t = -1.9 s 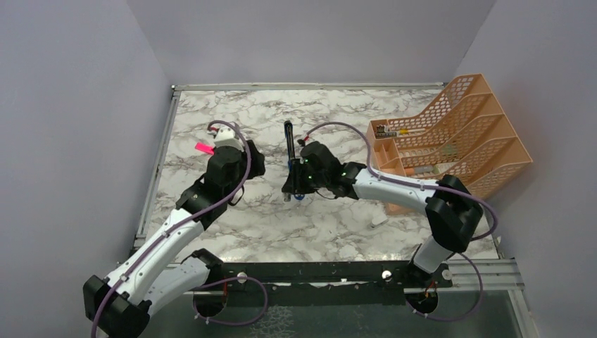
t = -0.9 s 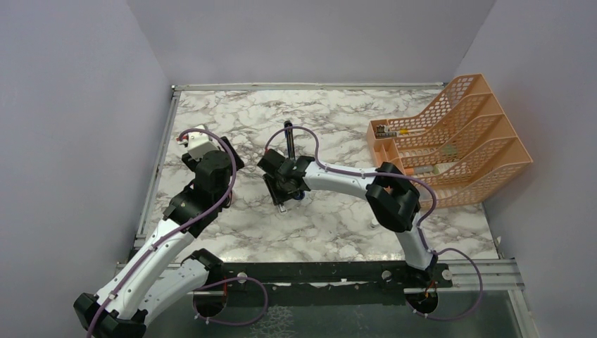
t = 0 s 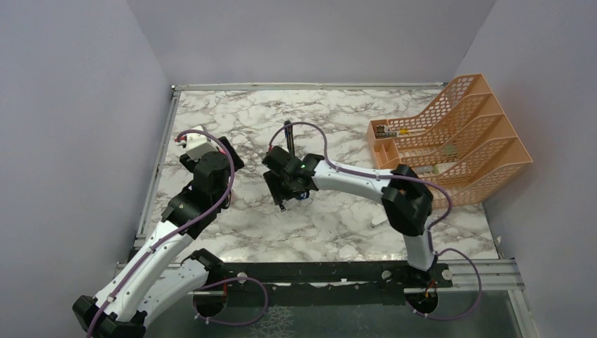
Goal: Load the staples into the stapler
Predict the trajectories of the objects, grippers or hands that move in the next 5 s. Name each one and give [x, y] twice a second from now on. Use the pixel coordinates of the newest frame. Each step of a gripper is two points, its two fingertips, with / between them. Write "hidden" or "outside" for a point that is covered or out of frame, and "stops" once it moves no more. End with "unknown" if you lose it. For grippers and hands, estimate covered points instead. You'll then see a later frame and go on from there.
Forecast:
small white and metal stapler part: [381, 221] [381, 221] [381, 221] hidden [356, 210] [329, 195] [326, 191] stops
robot's left gripper: [209, 157]/[231, 148] [215, 157]/[241, 148] [233, 153]/[258, 149] [259, 153]/[282, 155] [290, 180]/[306, 182] [311, 201]/[323, 203] [324, 198]/[325, 198] [318, 199]/[318, 199] [314, 201]/[314, 201] [317, 199]/[317, 199] [319, 201]/[319, 201]
robot's right gripper: [276, 201]/[291, 195] [335, 175]/[360, 179] [370, 204]/[391, 215] [369, 216]/[378, 224] [356, 207]/[361, 211] [330, 196]/[334, 198] [326, 196]/[329, 198] [333, 192]/[337, 194] [337, 179]/[349, 185] [323, 185]/[336, 191] [323, 183]/[332, 187]

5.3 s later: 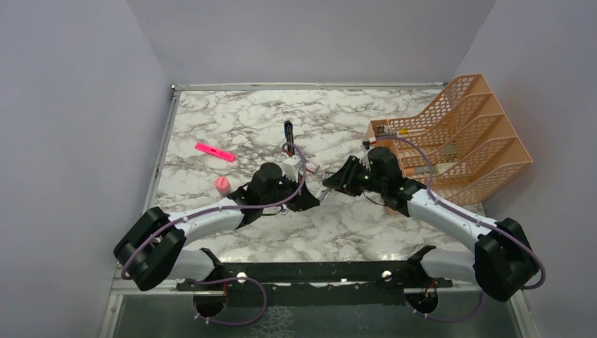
small white and metal stapler part: [325, 194] [331, 198] [347, 215] [350, 208] stops
robot's left gripper: [320, 202]/[320, 202] [309, 197]/[323, 202] [293, 186]/[311, 192] [289, 187]/[308, 193] [288, 186]/[308, 192] [282, 179]/[303, 184] stops
robot's right gripper: [325, 183]/[329, 186] [331, 189]/[336, 191] [345, 207]/[352, 208] [345, 203]/[354, 204] [343, 197]/[357, 197] [344, 174]/[353, 174] [334, 172]/[344, 171] [333, 176]/[342, 175] [331, 177]/[338, 176] stops

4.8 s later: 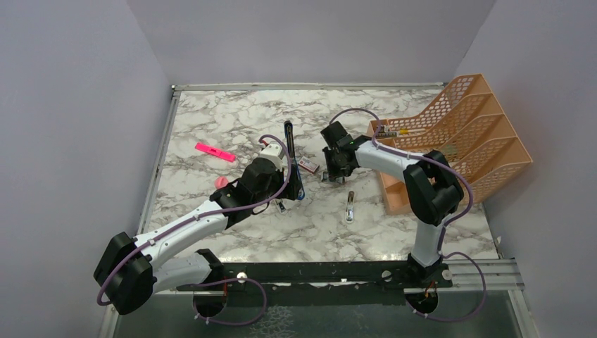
silver staple strip: [333, 178] [333, 178] [331, 186] [319, 211] [318, 213] [315, 214] hidden hidden hidden hidden hidden
robot's right gripper: [330, 177]/[334, 176] [331, 175]/[335, 175] [329, 183]/[333, 182] [320, 206]/[324, 205] [317, 210]/[327, 208] [313, 209]/[324, 206] [319, 212]/[326, 210] [318, 210]/[324, 209] [320, 208]/[324, 207] [338, 199]/[342, 199] [337, 196]/[342, 196]

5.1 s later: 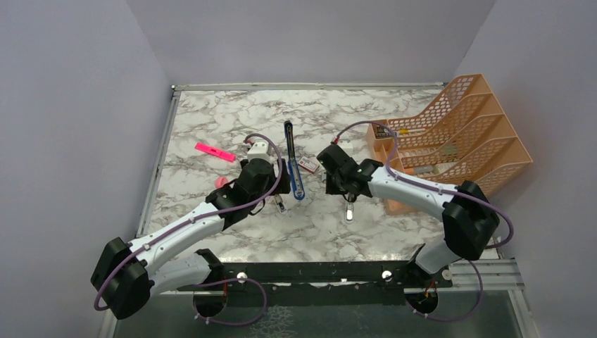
robot's left gripper: [267, 176]/[289, 176] [244, 177]/[265, 170] [239, 180]/[261, 173] stops
robot's right gripper: [328, 188]/[332, 188] [299, 174]/[303, 173] [295, 177]/[299, 176] [294, 176]/[298, 175] [294, 176]/[298, 174] [294, 176]/[298, 175] [293, 177]/[298, 176] [290, 175]/[298, 173] [290, 174]/[296, 172] [291, 179]/[297, 177] [290, 180]/[296, 178]

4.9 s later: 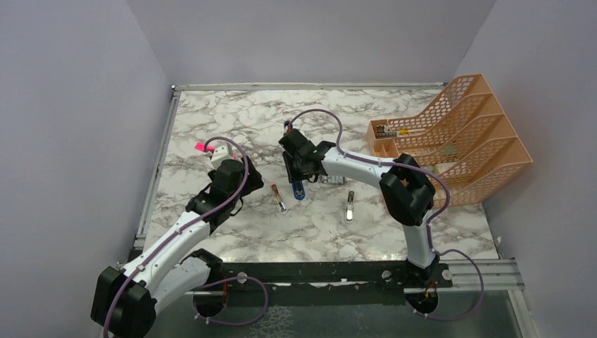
robot's right gripper: [290, 180]/[297, 178] [290, 177]/[296, 175] [294, 176]/[295, 176] [294, 177]/[295, 177] [293, 180]/[294, 179] [309, 209]/[310, 209] [307, 222]/[308, 221] stops

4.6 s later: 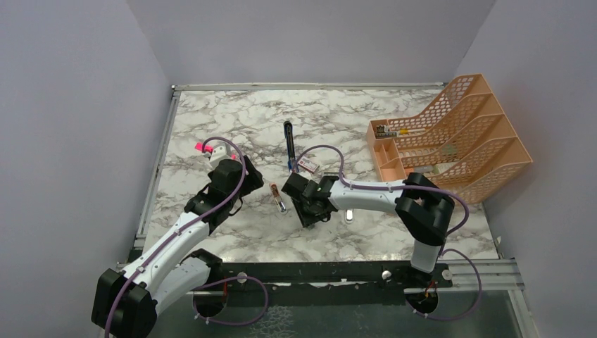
robot's right gripper: [305, 224]/[313, 221] [308, 222]/[311, 221] [297, 184]/[300, 183] [295, 175]/[298, 174] [293, 173]/[296, 172] [293, 170]/[296, 169] [294, 169]/[297, 168] [293, 170]/[296, 169] [294, 170]/[296, 169] [294, 171]/[297, 170] [293, 174]/[301, 171]

